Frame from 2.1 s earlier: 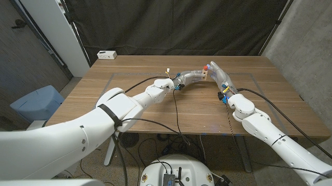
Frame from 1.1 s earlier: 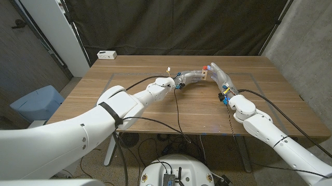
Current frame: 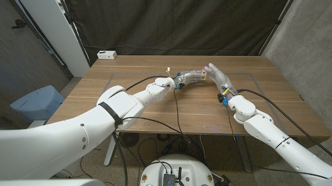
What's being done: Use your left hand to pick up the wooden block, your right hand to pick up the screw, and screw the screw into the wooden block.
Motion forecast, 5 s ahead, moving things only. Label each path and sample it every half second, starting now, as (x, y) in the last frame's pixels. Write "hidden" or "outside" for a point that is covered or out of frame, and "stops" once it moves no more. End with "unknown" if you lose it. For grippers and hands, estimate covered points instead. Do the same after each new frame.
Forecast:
robot's right hand: (208, 65) (210, 64) (213, 63) (214, 63) (213, 62) (210, 62) stops

